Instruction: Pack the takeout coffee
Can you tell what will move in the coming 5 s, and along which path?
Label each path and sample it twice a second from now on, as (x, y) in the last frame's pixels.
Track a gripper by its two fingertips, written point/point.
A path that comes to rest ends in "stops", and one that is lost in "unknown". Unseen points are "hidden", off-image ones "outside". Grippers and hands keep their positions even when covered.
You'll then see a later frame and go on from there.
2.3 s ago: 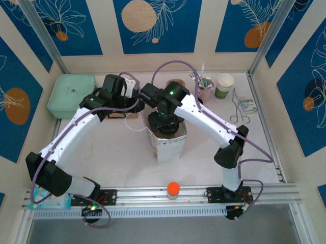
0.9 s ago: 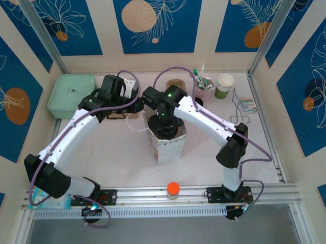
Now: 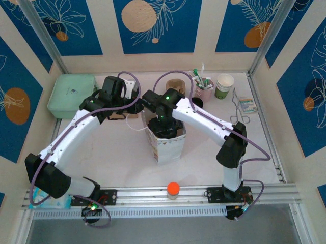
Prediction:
robot's right gripper: (158, 133)/(174, 128) (159, 135)/(175, 130) (160, 137)/(176, 132) (161, 139)/(176, 134) (161, 139)/(177, 134) (162, 139)/(178, 135) stops

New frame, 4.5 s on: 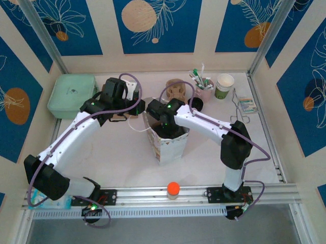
robot's right gripper: (163, 140)/(178, 136) (163, 140)/(178, 136) (163, 141)/(178, 137) (164, 141)/(179, 137) (164, 142)/(179, 138) (164, 142)/(179, 139) (164, 143)/(179, 139) (164, 143)/(179, 140) stops

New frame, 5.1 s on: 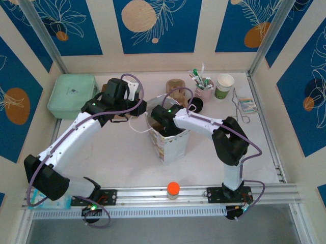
robot's right gripper: (165, 145)/(179, 142) (164, 145)/(179, 142) (164, 145)/(179, 142) (162, 146)/(179, 142) (162, 146)/(179, 142) (162, 146)/(180, 142) (162, 146)/(180, 142) (161, 146)/(178, 142) (160, 145)/(178, 140) (160, 142)/(179, 137) (159, 139)/(178, 133)

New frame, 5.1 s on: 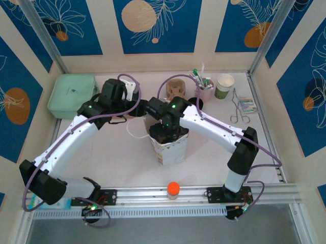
robot's left gripper: (135, 103)/(148, 106) (134, 103)/(149, 105) (134, 103)/(149, 105) (134, 103)/(149, 105) (134, 103)/(149, 105) (132, 102)/(147, 104) (129, 103)/(144, 105) (118, 109)/(130, 106) (120, 126)/(131, 122) (134, 144)/(144, 142) (139, 143)/(149, 141)
robot's right gripper: (159, 138)/(179, 132) (159, 137)/(179, 130) (159, 134)/(179, 128) (160, 131)/(181, 125) (160, 129)/(182, 123) (166, 123)/(187, 119) (177, 117)/(199, 115) (195, 116)/(217, 117) (205, 135)/(226, 139) (196, 142)/(215, 146) (187, 144)/(206, 148)

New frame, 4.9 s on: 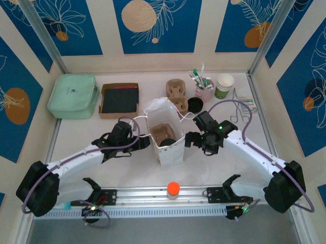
robot's left gripper: (139, 144)/(149, 141) (139, 143)/(149, 140) (140, 139)/(150, 136) (140, 136)/(150, 134) (134, 131)/(145, 128) (120, 127)/(133, 123) (114, 126)/(128, 123) (114, 126)/(127, 124) (113, 129)/(126, 127) stops
robot's right gripper: (188, 144)/(207, 148) (185, 144)/(203, 148) (184, 144)/(202, 148) (184, 140)/(202, 145) (189, 138)/(208, 143) (198, 128)/(218, 133) (203, 109)/(223, 114) (205, 94)/(220, 98) (212, 88)/(220, 91) stops

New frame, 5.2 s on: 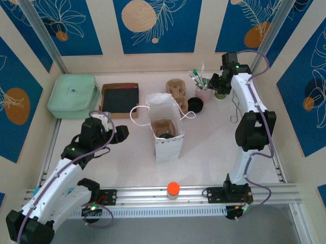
robot's right gripper: (211, 88)/(217, 91) (212, 89)/(216, 91) (212, 89)/(214, 90) (212, 90)/(212, 90) (214, 89)/(215, 89) (215, 88)/(216, 88) (216, 87)/(216, 87) (216, 86)/(217, 86) (217, 86)/(217, 86) (219, 84)/(219, 84) (220, 86)/(220, 86)

